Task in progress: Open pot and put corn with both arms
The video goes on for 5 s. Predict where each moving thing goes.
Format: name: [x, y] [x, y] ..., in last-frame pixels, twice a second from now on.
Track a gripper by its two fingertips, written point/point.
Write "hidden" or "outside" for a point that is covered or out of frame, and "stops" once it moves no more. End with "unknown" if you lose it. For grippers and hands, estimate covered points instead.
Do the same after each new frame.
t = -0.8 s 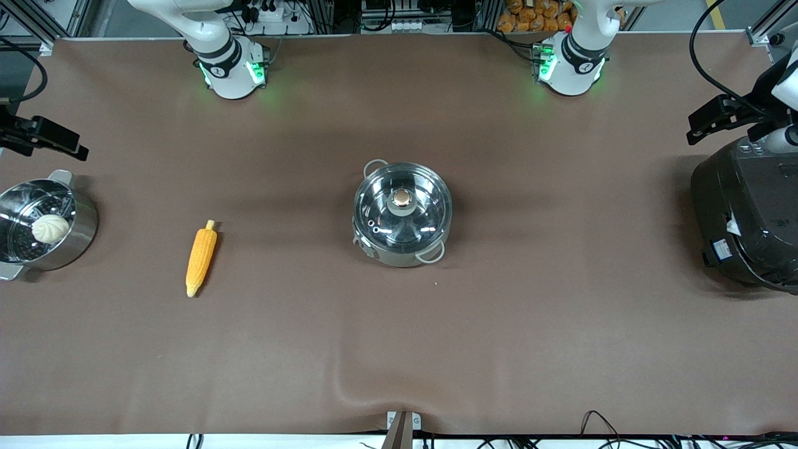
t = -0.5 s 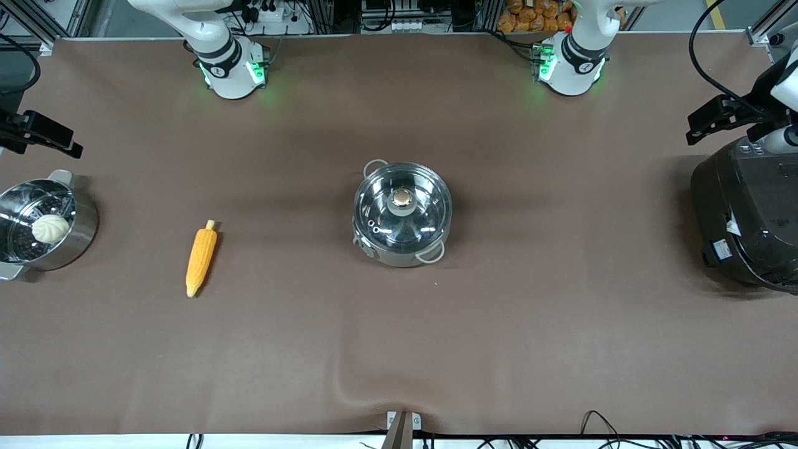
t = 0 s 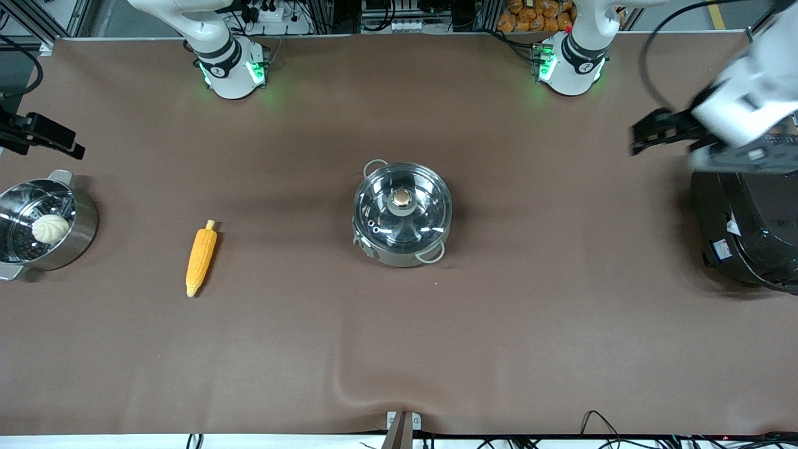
yellow corn cob: [201, 258] [201, 258] [201, 258] [201, 258] [201, 258] [200, 258] [199, 256] [233, 241] [285, 219] [338, 197] [366, 193]
glass pot lid with knob: [401, 206] [401, 206] [401, 206] [401, 206] [401, 206] [402, 206] [404, 205] [446, 213] [509, 226] [571, 239] [592, 242]
robot's left gripper: [633, 152]/[685, 153] [470, 185]/[515, 177] [397, 202]/[434, 186] [388, 211]/[420, 193] [388, 209]/[416, 194] [393, 209]/[413, 198] [394, 208]/[411, 198] [435, 193]/[456, 182] [572, 227]/[594, 217] [595, 247]/[614, 241] [586, 242]/[603, 237]
robot's right gripper: [30, 150]/[82, 154] [77, 218]/[121, 222] [143, 253]/[179, 256] [172, 263]/[205, 265] [181, 261]/[213, 263] [185, 259]/[216, 260] [195, 257]/[209, 257] [187, 259]/[200, 259] [221, 237]/[235, 239] [327, 197]/[341, 201] [373, 190]/[387, 195]

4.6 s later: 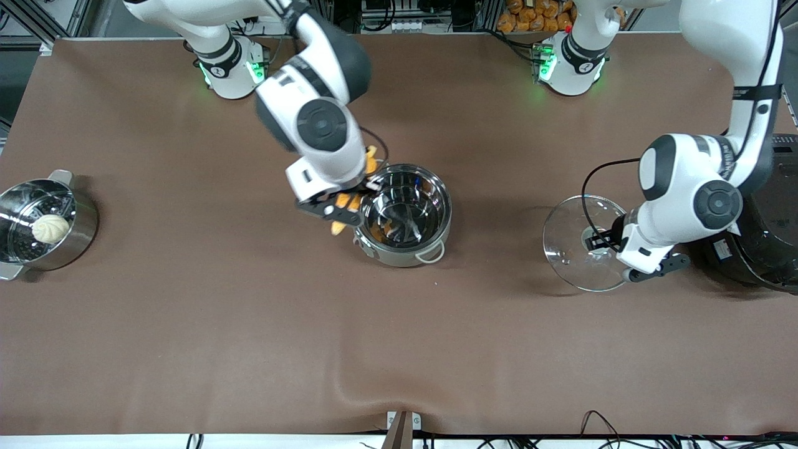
yellow corn cob: [354, 191] [371, 194] [388, 198] [404, 201] stops
robot's left gripper: [592, 246]/[610, 240] [591, 242]/[607, 236] [597, 241]/[618, 236] [644, 240]/[683, 233] [685, 212]/[731, 204] [695, 195]/[745, 187] [699, 176]/[753, 170] [698, 164]/[753, 159] [698, 163]/[753, 159] [706, 161]/[761, 155] [704, 156]/[761, 153]
robot's right gripper: [348, 189]/[362, 193] [382, 193]/[395, 197] [394, 196]/[407, 197] [397, 203]/[411, 203] [387, 213]/[420, 214] [370, 217]/[407, 221] [258, 182]/[303, 189] [83, 161]/[133, 163] [16, 141]/[70, 141] [30, 136]/[81, 136] [32, 137]/[83, 138]

